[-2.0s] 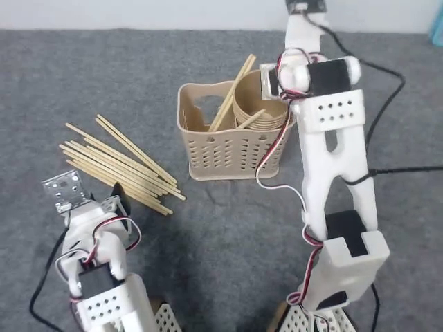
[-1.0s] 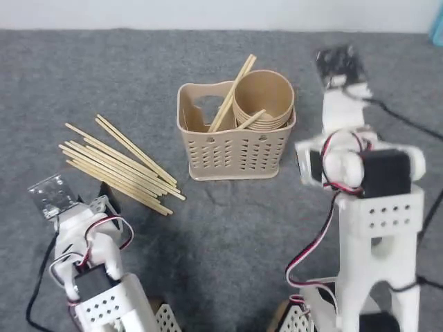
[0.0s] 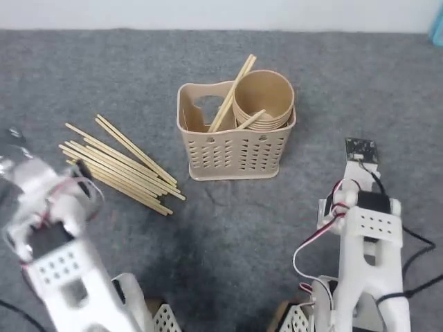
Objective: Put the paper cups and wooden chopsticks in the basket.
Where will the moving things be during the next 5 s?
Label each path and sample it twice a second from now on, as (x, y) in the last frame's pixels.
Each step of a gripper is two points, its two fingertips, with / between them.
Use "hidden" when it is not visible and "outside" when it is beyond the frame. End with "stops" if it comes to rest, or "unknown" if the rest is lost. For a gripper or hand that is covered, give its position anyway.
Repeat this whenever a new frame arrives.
wooden chopstick: (116, 187) (116, 187) (116, 187) (116, 189) (105, 214) (86, 196) (67, 178) (48, 160) (29, 44) (145, 37) (169, 67)
wooden chopstick: (122, 187) (122, 187) (122, 187) (123, 188) (127, 194) (128, 195) stops
left gripper: (55, 173)/(80, 159) (52, 175)/(75, 163) (54, 172)/(72, 158) (58, 174)/(75, 160) (72, 176)/(77, 172) (50, 153)/(56, 149) (29, 130)/(36, 126) (7, 108)/(15, 103) (0, 29)/(0, 28) (98, 8)/(109, 7) (135, 35)/(154, 36)

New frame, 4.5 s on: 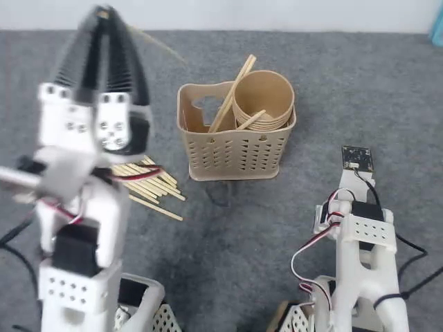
wooden chopstick: (145, 37) (169, 67) (193, 96) (213, 99) (224, 96) stops
wooden chopstick: (130, 197) (130, 197) (130, 197) (130, 197) (130, 197) (130, 197) (130, 197) (130, 197) (129, 196) (118, 219) (106, 213)
left gripper: (98, 8)/(109, 7) (135, 35)/(154, 36) (173, 62)/(199, 66) (113, 95)/(147, 91) (63, 124)/(99, 114) (66, 148)/(97, 137) (70, 171)/(94, 159) (75, 184)/(97, 173) (75, 184)/(97, 172) (78, 188)/(84, 184) (61, 182)/(66, 178)

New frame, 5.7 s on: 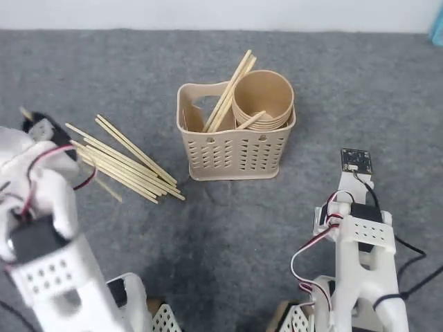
wooden chopstick: (72, 155) (59, 99) (145, 73) (184, 99) (188, 108) (186, 108) (185, 103) (185, 99) stops
left gripper: (26, 118)/(35, 112) (11, 73)/(21, 67) (105, 35)/(115, 33) (162, 62)/(170, 60) (163, 65)/(187, 64) (135, 60)/(171, 60) (51, 76)/(67, 71) (31, 128)/(45, 120) (42, 140)/(55, 131) (52, 141)/(65, 132) (62, 146)/(76, 137)

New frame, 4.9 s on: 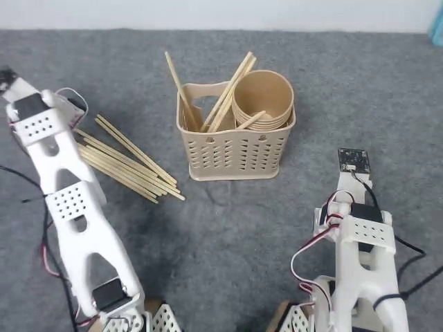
wooden chopstick: (111, 176) (104, 180) (75, 194) (64, 194) (64, 194) (64, 194) (64, 194) (64, 194) (64, 194) (73, 192) (58, 191)
wooden chopstick: (109, 171) (104, 177) (85, 198) (84, 201) (84, 201) (84, 201) (84, 201) (84, 201) (84, 201) (80, 203) (88, 204)
wooden chopstick: (113, 169) (110, 173) (98, 185) (98, 185) (98, 185) (98, 185) (98, 185) (98, 185) (98, 185) (98, 187) (96, 192)
wooden chopstick: (134, 168) (138, 166) (152, 156) stops
left gripper: (61, 145)/(75, 136) (65, 150)/(80, 140) (62, 149)/(73, 139) (42, 144)/(55, 136) (37, 158)/(51, 151) (32, 173)/(48, 166) (30, 176)/(46, 169) (39, 161)/(58, 151) (46, 158)/(72, 148) (47, 156)/(62, 150) (46, 154)/(51, 151)

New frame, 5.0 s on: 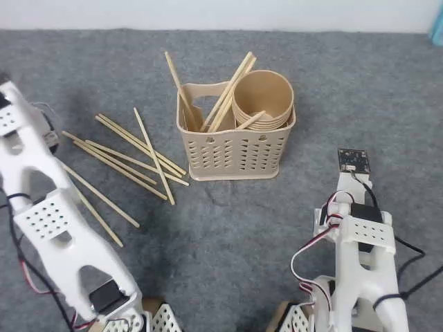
wooden chopstick: (58, 191) (32, 183) (23, 165) (61, 128) (113, 78) (169, 83) (193, 110) (206, 133) stops
left gripper: (46, 154)/(51, 151) (21, 146)/(27, 143) (8, 127)/(16, 123) (32, 77)/(42, 76) (68, 47)/(82, 45) (132, 36)/(143, 34) (166, 61)/(187, 61) (170, 86)/(227, 95) (37, 95)/(78, 80) (25, 162)/(55, 151) (36, 167)/(58, 158)

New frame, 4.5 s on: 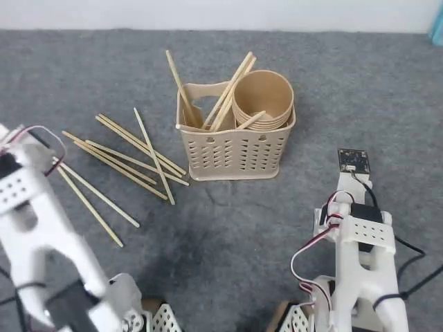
stack of paper cups: (263, 104) (263, 104) (263, 104) (263, 104) (263, 104) (263, 104) (263, 104) (263, 104) (263, 104) (263, 104) (263, 116)
wooden chopstick: (223, 97) (223, 97) (223, 97) (223, 97) (223, 97) (223, 97) (223, 97) (223, 97) (223, 97) (223, 97) (224, 108)
wooden chopstick: (88, 204) (88, 204) (88, 203) (82, 205) (71, 195) (81, 156) (119, 79) (166, 67) (187, 91) (203, 98) (209, 107)
left gripper: (25, 162)/(55, 151) (36, 167)/(58, 158) (46, 173)/(61, 166) (45, 175)/(51, 170) (25, 161)/(31, 156) (33, 118)/(42, 111) (79, 43)/(89, 38) (127, 12)/(137, 9) (159, 49)/(167, 45) (189, 57)/(197, 55) (199, 70)/(206, 67)

